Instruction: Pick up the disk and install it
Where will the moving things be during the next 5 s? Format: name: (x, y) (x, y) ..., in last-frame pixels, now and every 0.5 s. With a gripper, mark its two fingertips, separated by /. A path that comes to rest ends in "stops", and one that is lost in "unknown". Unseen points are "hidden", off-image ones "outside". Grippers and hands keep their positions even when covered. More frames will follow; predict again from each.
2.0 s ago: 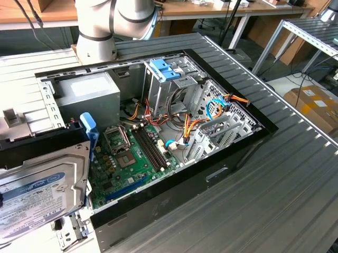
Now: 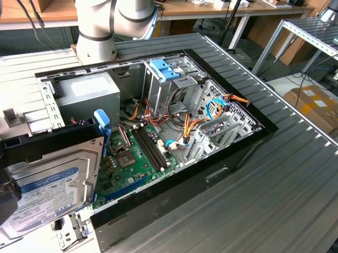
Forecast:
hard disk in blue caddy: (41, 193) (45, 191) (49, 189) (53, 188) (57, 186) (63, 184) (68, 181) (74, 179) (79, 177) (83, 175) (90, 172)
gripper: (24, 173)/(34, 201) (28, 171)/(38, 199) (33, 169)/(44, 197) (39, 167)/(50, 194) (44, 165)/(55, 192) (51, 163)/(62, 189) (57, 160)/(69, 186) (64, 158)/(76, 183) (70, 156)/(82, 180) (76, 153)/(88, 178) (81, 151)/(93, 175)

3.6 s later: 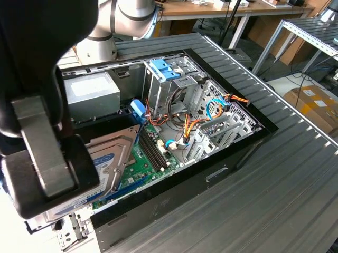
hard disk in blue caddy: (75, 178) (80, 176) (84, 174) (91, 171) (94, 170) (98, 168) (101, 166) (104, 165) (107, 164) (110, 163) (112, 162)
gripper: (66, 157)/(78, 182) (71, 155)/(83, 180) (77, 153)/(89, 177) (83, 151)/(95, 174) (87, 149)/(99, 173) (90, 148)/(103, 171) (92, 147)/(105, 170) (95, 146)/(108, 169) (98, 145)/(111, 168) (101, 144)/(114, 166) (104, 143)/(117, 165)

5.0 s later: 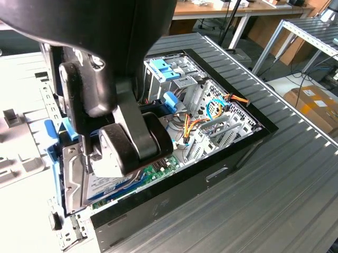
hard disk in blue caddy: (112, 162) (115, 161) (118, 159) (121, 158) (124, 157) (126, 156) (129, 155) (132, 153) (137, 151) (141, 150) (145, 148)
gripper: (104, 143)/(117, 165) (106, 142)/(119, 164) (110, 141)/(123, 162) (112, 140)/(125, 161) (115, 139)/(128, 160) (118, 138)/(132, 159) (121, 137)/(134, 157) (123, 136)/(137, 156) (127, 134)/(141, 155) (131, 133)/(145, 153) (134, 132)/(148, 151)

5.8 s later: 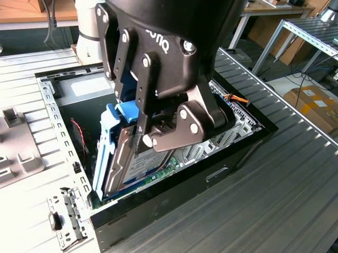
hard disk in blue caddy: (152, 145) (156, 143) (160, 142) (164, 140) (168, 139) (172, 137) (175, 136) (178, 135) (181, 133) (184, 132) (187, 131)
gripper: (142, 129)/(156, 148) (146, 127)/(160, 146) (150, 126)/(164, 145) (154, 124)/(168, 143) (158, 123)/(172, 141) (162, 121)/(176, 139) (167, 120)/(181, 137) (171, 118)/(185, 136) (174, 117)/(188, 134) (177, 116)/(191, 133) (181, 115)/(195, 132)

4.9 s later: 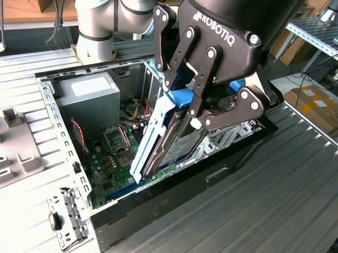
hard disk in blue caddy: (186, 131) (189, 130) (192, 129) (194, 128) (196, 127) (199, 126) (201, 125) (203, 125) (206, 123) (209, 123) (211, 122)
gripper: (180, 115)/(194, 132) (183, 114)/(197, 131) (186, 114)/(199, 130) (189, 112)/(203, 128) (192, 111)/(205, 127) (195, 110)/(208, 126) (197, 109)/(211, 125) (200, 109)/(213, 124) (202, 108)/(216, 123) (205, 107)/(219, 122) (208, 106)/(222, 121)

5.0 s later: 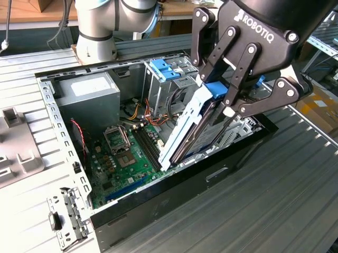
hard disk in blue caddy: (211, 122) (213, 121) (215, 121) (217, 120) (218, 120) (220, 119) (221, 119) (223, 118) (224, 118) (227, 117) (229, 116)
gripper: (208, 106)/(222, 121) (211, 105)/(224, 120) (213, 104)/(226, 119) (214, 104)/(228, 118) (216, 103)/(229, 117) (218, 103)/(231, 117) (220, 102)/(233, 116) (221, 102)/(235, 115) (223, 101)/(236, 115) (226, 100)/(240, 113) (229, 99)/(242, 112)

